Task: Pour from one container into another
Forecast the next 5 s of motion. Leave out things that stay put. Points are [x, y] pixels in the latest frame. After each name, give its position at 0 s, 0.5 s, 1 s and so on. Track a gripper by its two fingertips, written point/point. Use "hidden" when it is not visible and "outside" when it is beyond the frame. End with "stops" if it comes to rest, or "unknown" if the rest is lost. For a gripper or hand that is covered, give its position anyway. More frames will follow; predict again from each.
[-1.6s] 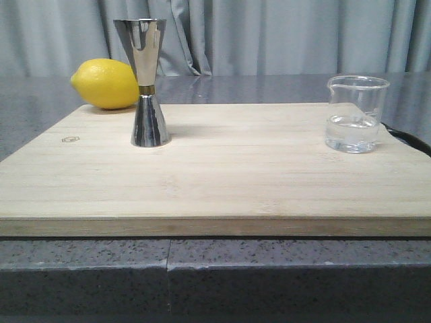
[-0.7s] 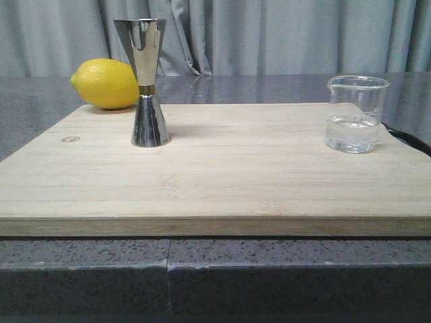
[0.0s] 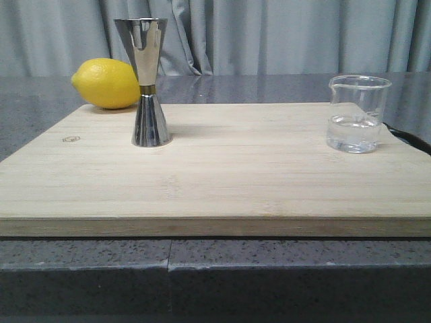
robot's left gripper: outside outside outside outside outside outside outside [61, 55]/[77, 60] [109, 70]/[116, 74] [139, 86]/[149, 95] [168, 81]/[178, 90]

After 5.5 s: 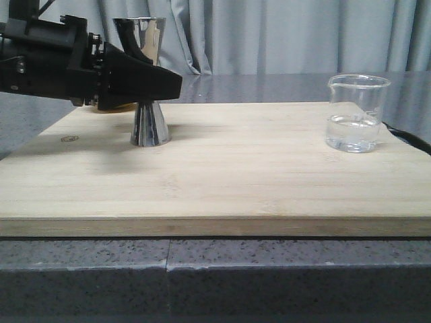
steel double-cone jigger: [145, 83] [143, 74] [138, 54] [136, 44] stops
small clear glass beaker: [355, 114] [355, 114] [355, 114] [355, 114] [355, 114] [355, 114] [355, 114] [355, 114] [356, 114] [353, 113] [345, 89]
robot's left gripper: [173, 82]/[177, 86] [173, 82]/[177, 84] [169, 47]/[173, 49] [167, 36]/[171, 39] stops
robot's right gripper: outside outside outside outside outside outside [361, 92]/[423, 83] [318, 112]/[379, 101] [312, 128]/[364, 117] [321, 126]/[357, 118] [322, 112]/[357, 106]

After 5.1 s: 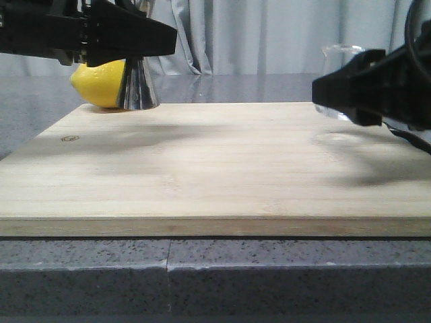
robot's right gripper: [316, 92]/[351, 87] outside outside outside outside outside outside outside outside outside outside

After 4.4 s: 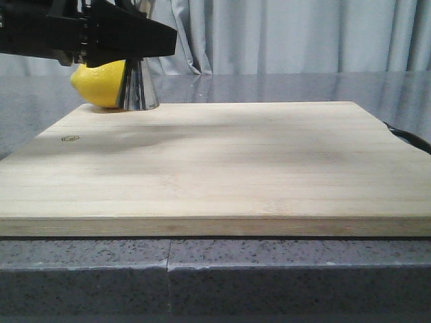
small clear glass beaker: hidden hidden hidden hidden hidden hidden hidden hidden hidden [347, 17] [329, 72]
robot's right gripper: outside outside outside outside outside outside outside outside outside [325, 25]/[350, 19] [309, 90]/[329, 83]

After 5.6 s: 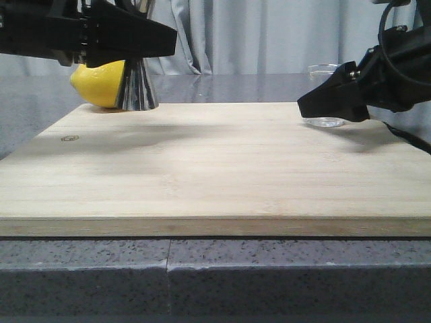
steel double-cone jigger: [136, 44] [136, 44] [136, 44] [136, 44] [136, 44] [136, 44] [136, 44] [136, 44] [136, 44] [146, 44] [164, 58]
robot's left gripper: [167, 38]/[171, 40] [167, 38]/[171, 40] [167, 38]/[171, 40] [167, 38]/[171, 40] [167, 38]/[171, 40] [167, 38]/[171, 40] [167, 38]/[171, 40] [167, 38]/[171, 40] [167, 38]/[171, 40] [172, 36]/[176, 39] [201, 48]/[205, 50]
robot's right gripper: [302, 109]/[325, 98] [334, 89]/[371, 83] [353, 66]/[395, 74] outside outside outside outside stops

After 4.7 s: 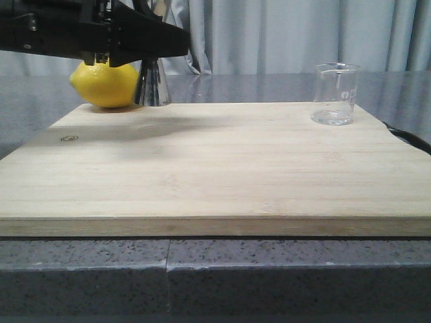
steel double-cone jigger: [152, 43] [172, 69] [173, 75] [172, 76] [170, 77] stops
robot's left gripper: [182, 36]/[186, 38] [202, 66]/[206, 69] [202, 73]/[207, 76] [203, 74]/[207, 77] [201, 74]/[208, 79] [181, 72]/[192, 83] [92, 11]/[110, 21] outside outside stops

